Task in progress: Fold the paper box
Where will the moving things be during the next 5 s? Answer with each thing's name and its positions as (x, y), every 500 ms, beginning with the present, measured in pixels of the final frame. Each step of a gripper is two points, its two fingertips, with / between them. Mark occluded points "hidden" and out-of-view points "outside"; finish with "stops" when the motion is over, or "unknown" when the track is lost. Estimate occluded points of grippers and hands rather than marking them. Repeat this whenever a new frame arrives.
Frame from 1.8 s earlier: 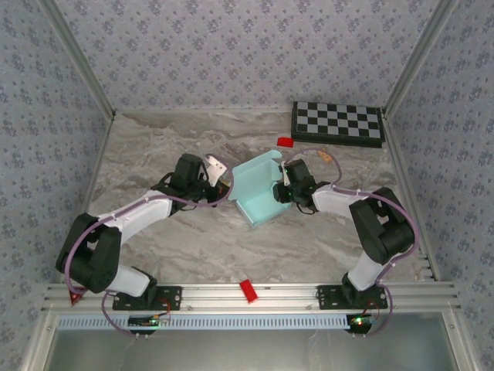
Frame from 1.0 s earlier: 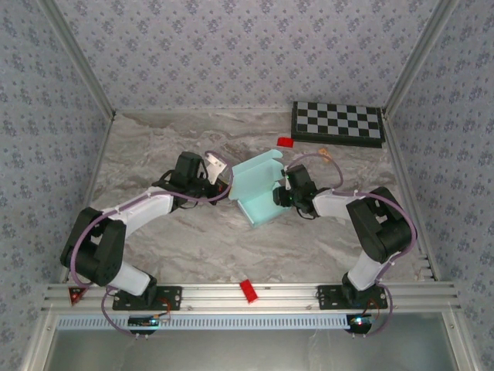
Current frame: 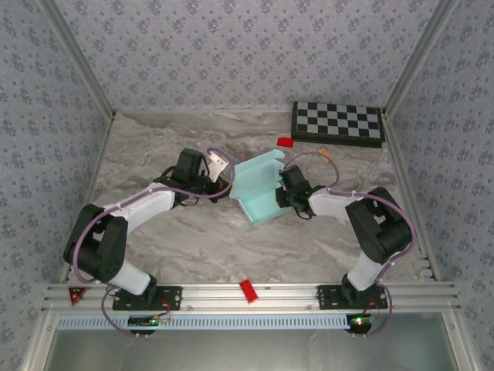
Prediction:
robot's right gripper: (282, 195)/(288, 194) (283, 195)/(288, 194) (283, 195)/(288, 194) (281, 195)/(289, 194) (278, 196)/(289, 194) (285, 201)/(295, 199) (286, 204)/(293, 202) (286, 205)/(292, 203) (286, 207)/(290, 205) (287, 204)/(290, 203) (285, 202)/(288, 201)

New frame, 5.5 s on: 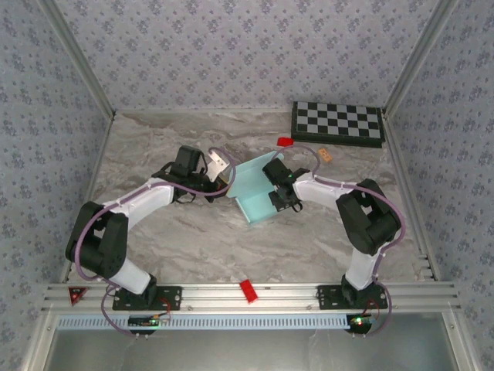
key with blue tag: hidden hidden hidden hidden hidden hidden (178, 167) (178, 167) (178, 167) (180, 171) (184, 175)
robot's left gripper: (229, 187)/(229, 187) (230, 187)/(230, 187) (229, 185)/(234, 190) (221, 175)/(231, 185) (182, 162)/(200, 166) (158, 171)/(172, 168) (165, 167)/(174, 166) (169, 169)/(177, 168) (172, 171)/(175, 170) (170, 170)/(170, 170) (180, 170)/(180, 170)
robot's right gripper: (285, 201)/(287, 200) (283, 204)/(289, 202) (279, 204)/(289, 201) (280, 202)/(291, 199) (284, 196)/(296, 194) (298, 193)/(310, 193) (301, 195)/(312, 194) (302, 195)/(314, 195) (302, 196)/(314, 196) (303, 197)/(314, 197) (300, 201)/(308, 202)

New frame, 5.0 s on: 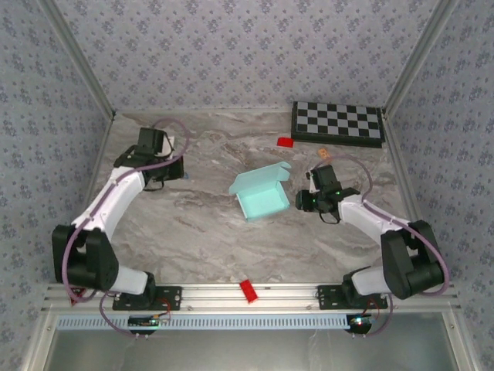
key with blue tag: (184, 175) hidden (238, 209) hidden hidden hidden hidden hidden (247, 205) stops
robot's left gripper: (179, 170)/(179, 170) (202, 179)/(202, 179) (227, 199)/(227, 199) (245, 204)/(245, 204) (251, 198)/(251, 198) (254, 197)/(256, 198) (253, 194)/(258, 197) (235, 177)/(248, 184) (201, 184)/(223, 191) (209, 187)/(228, 194) (223, 181)/(235, 185)
robot's right gripper: (300, 201)/(309, 202) (295, 204)/(302, 204) (289, 205)/(296, 206) (287, 205)/(295, 206) (289, 202)/(297, 203) (289, 203)/(297, 203) (290, 202)/(298, 202) (296, 197)/(306, 197) (288, 186)/(300, 182) (283, 178)/(294, 171) (280, 179)/(290, 174)

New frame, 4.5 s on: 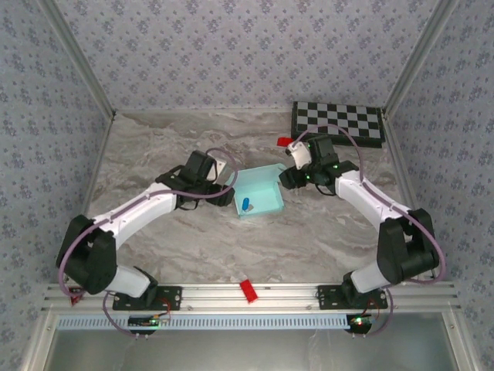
mint green paper box: (258, 189) (258, 188) (257, 187) (256, 186) (256, 184) (257, 182) stops
robot's left gripper: (209, 186)/(228, 194) (223, 181)/(235, 185) (227, 179)/(233, 182) (230, 176)/(234, 178) (230, 174)/(232, 175) (227, 172)/(235, 176) (224, 168)/(235, 173) (224, 171)/(233, 175) (225, 172)/(232, 176) (223, 173)/(229, 176) (224, 173)/(228, 175)
robot's right gripper: (283, 178)/(294, 171) (280, 179)/(290, 174) (278, 180)/(286, 176) (277, 180)/(282, 177) (279, 177)/(284, 175) (281, 175)/(291, 171) (276, 170)/(285, 165) (277, 167)/(279, 166) stops

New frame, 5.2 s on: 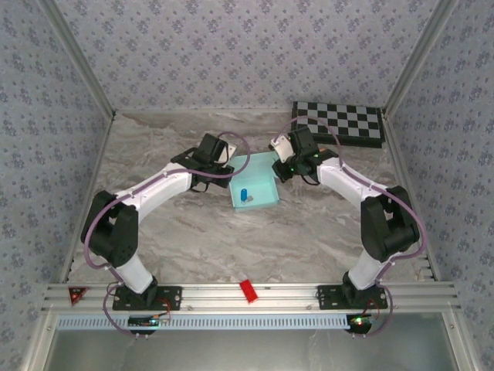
mint green paper box: (254, 180) (254, 176) (255, 172) (255, 172) (255, 171) (255, 171) (255, 170) (255, 169) (254, 174) (253, 180) (253, 186)
key with blue tag: (245, 196) (245, 190) (245, 189) (245, 189) (245, 189) (245, 188) (245, 183) hidden (250, 178) (249, 182) (248, 184)
robot's left gripper: (225, 174)/(227, 175) (229, 166)/(229, 166) (230, 162)/(231, 162) (229, 163)/(230, 163) (228, 162)/(231, 162) (231, 162)/(231, 162) (232, 161)/(232, 161) (234, 167)/(234, 167) (233, 171)/(233, 171) (232, 176)/(232, 176) (232, 180)/(233, 180)
robot's right gripper: (276, 168)/(277, 167) (280, 167)/(280, 167) (280, 163)/(280, 162) (277, 162)/(278, 162) (277, 161)/(279, 160) (277, 161)/(278, 161) (277, 161)/(278, 161) (277, 167)/(277, 167) (276, 169)/(276, 169) (276, 174)/(276, 174) (276, 179)/(277, 179)

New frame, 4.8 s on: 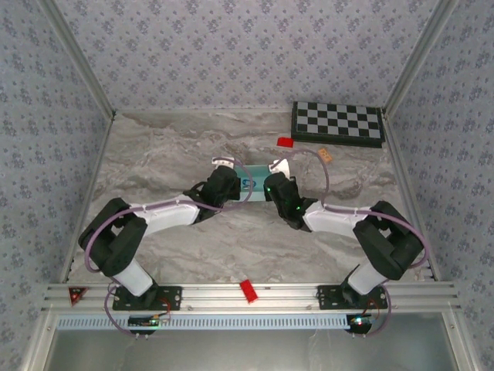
mint green paper box: (253, 184) (254, 189) (254, 194) stops
robot's left gripper: (232, 178)/(232, 178) (232, 183)/(234, 184) (231, 189)/(236, 190) (232, 192)/(235, 193) (232, 195)/(235, 196) (232, 196)/(237, 197) (228, 199)/(236, 201) (225, 198)/(238, 200) (211, 199)/(226, 202) (181, 200)/(200, 200) (196, 178)/(214, 175)
robot's right gripper: (276, 177)/(277, 177) (276, 183)/(278, 183) (276, 188)/(278, 188) (277, 191)/(279, 191) (277, 194)/(279, 193) (276, 196)/(280, 195) (275, 198)/(282, 196) (274, 198)/(286, 196) (281, 203)/(295, 200) (306, 203)/(320, 203) (288, 179)/(300, 179)

